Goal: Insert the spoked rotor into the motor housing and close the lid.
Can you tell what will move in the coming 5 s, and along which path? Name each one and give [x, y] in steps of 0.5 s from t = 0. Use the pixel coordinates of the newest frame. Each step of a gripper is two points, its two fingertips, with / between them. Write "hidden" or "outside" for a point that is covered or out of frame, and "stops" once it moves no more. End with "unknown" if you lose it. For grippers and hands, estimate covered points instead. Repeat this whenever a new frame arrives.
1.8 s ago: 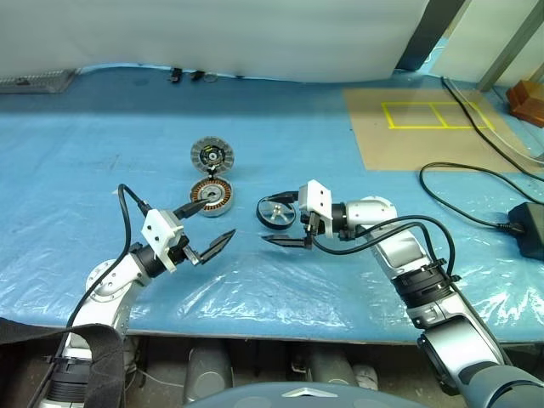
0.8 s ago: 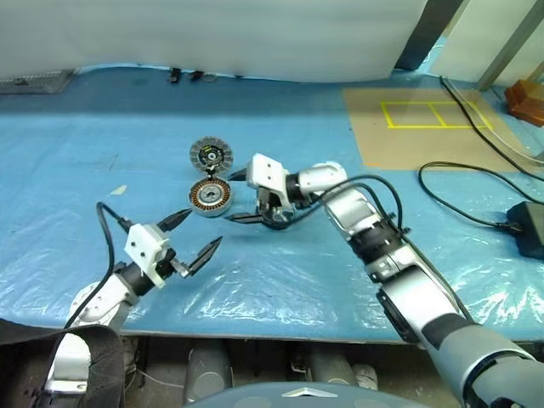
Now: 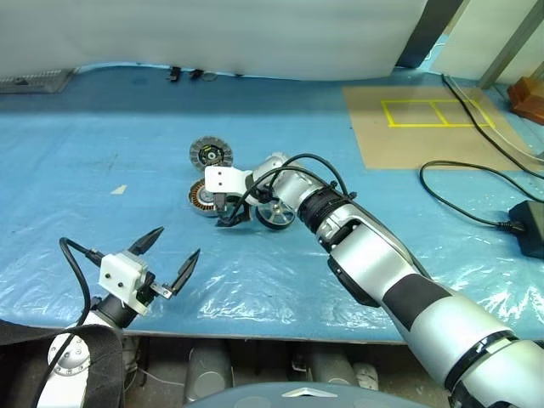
motor housing with copper coils: [211, 196] [211, 196] [213, 199] [214, 221] [214, 236] stops
round grey lid with circuit board: [212, 156] [212, 156] [211, 159] [208, 179] [202, 193] stops
left gripper: [164, 226]/[200, 248] [163, 229]/[199, 249] [164, 226]/[200, 248] [165, 227]/[201, 250] [167, 226]/[203, 250] [166, 230]/[201, 253] [118, 261]/[161, 266] [121, 268]/[161, 267] [121, 272]/[161, 269] [121, 271]/[160, 268] [125, 264]/[156, 262]
right gripper: [210, 191]/[214, 225] [207, 196]/[210, 225] [210, 197]/[212, 217] [216, 216]/[219, 234] [216, 232]/[221, 262] [212, 223]/[217, 258] [211, 192]/[218, 236] [228, 188]/[227, 231] [237, 188]/[232, 231] [240, 188]/[234, 230] [240, 185]/[234, 227]

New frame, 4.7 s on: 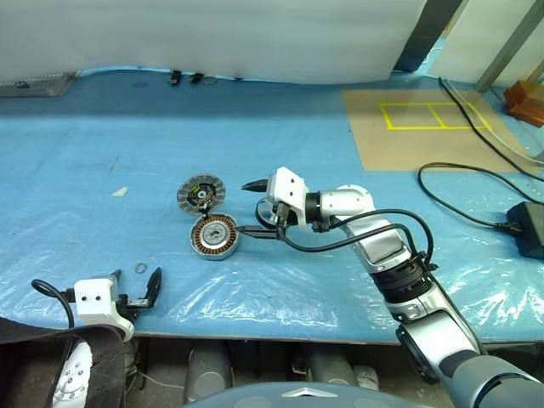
small metal ring washer: [141, 268] [140, 262] [140, 256] [146, 238] [183, 229] [210, 225] [216, 226] [217, 228] [217, 231] [215, 233] [214, 234]
left gripper: [121, 269]/[160, 266] [127, 260]/[154, 259] [133, 251]/[148, 251] [142, 233]/[151, 234] [181, 223]/[190, 228] [209, 220]/[215, 228] [214, 221]/[221, 228] [215, 223]/[222, 230] [216, 226]/[223, 233] [212, 226]/[221, 235] [210, 224]/[220, 235]
right gripper: [241, 187]/[235, 229] [240, 185]/[234, 227] [239, 182]/[234, 224] [241, 184]/[235, 224] [246, 193]/[241, 231] [253, 202]/[248, 236] stops

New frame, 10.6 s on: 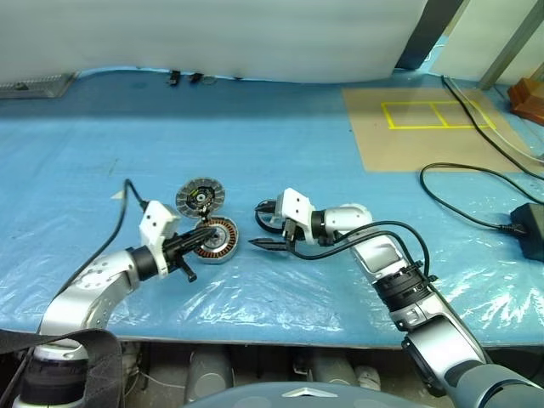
left gripper: [213, 227]/[216, 231] [208, 229]/[210, 233] [218, 235]/[221, 238] [217, 233]/[220, 236] [217, 232]/[219, 236] [217, 233]/[219, 236] [218, 234]/[220, 238] [219, 237]/[222, 241] stops
right gripper: [253, 208]/[247, 241] [266, 194]/[260, 222] [277, 199]/[276, 222] [278, 196]/[277, 218] [277, 196]/[278, 216] [276, 197]/[279, 217] [273, 197]/[279, 216] [269, 196]/[277, 217] stops

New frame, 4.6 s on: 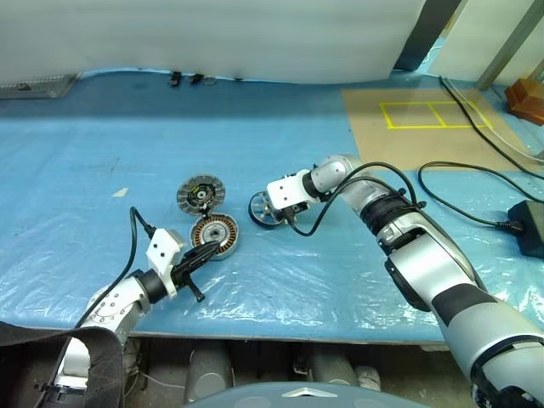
spoked rotor: [268, 210] [267, 209] [267, 208] [267, 208] [268, 209] [269, 210] [264, 201] [241, 204] [222, 212] [219, 220] [218, 223]
left gripper: [218, 241]/[220, 245] [220, 241]/[222, 244] [221, 240]/[223, 244] [223, 241]/[225, 245] [224, 242]/[226, 247] [224, 243]/[226, 247] [209, 240]/[212, 243] [192, 244]/[194, 248] [185, 250]/[187, 254] stops
right gripper: [267, 201]/[275, 218] [266, 196]/[275, 216] [263, 186]/[272, 207] [262, 180]/[268, 203] [266, 191]/[271, 213] [267, 200]/[273, 218] [263, 194]/[267, 208] [239, 194]/[244, 212] [220, 201]/[225, 220] [216, 210]/[221, 228] [215, 213]/[219, 232]

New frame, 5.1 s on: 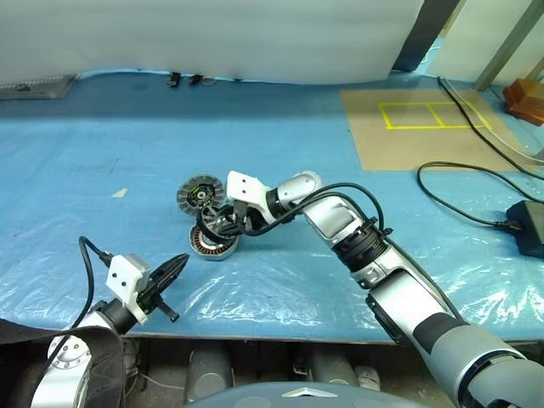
round grey lid with circuit board: [201, 195] [201, 195] [203, 195] [216, 191] [207, 193] [196, 196] [195, 196] [196, 196] [199, 195] [199, 195] [205, 201]
spoked rotor: [218, 224] [213, 226] [215, 227] [220, 228] [215, 233] [209, 235] [208, 236] [208, 236] [210, 235] stops
left gripper: [187, 253]/[190, 256] [188, 253]/[190, 256] [187, 251]/[190, 254] [189, 251]/[191, 254] [190, 251]/[192, 254] [189, 247]/[191, 250] [185, 243]/[187, 246] [176, 233]/[179, 236] [165, 218]/[168, 220] [185, 179]/[188, 182] [212, 182]/[214, 186]
right gripper: [215, 213]/[218, 232] [211, 217]/[214, 235] [213, 218]/[217, 236] [219, 219]/[223, 238] [220, 221]/[221, 236] [209, 215]/[209, 222] [207, 218]/[208, 222] [208, 225]/[208, 229] [205, 226]/[206, 230] [224, 214]/[224, 218] [240, 211]/[240, 215]

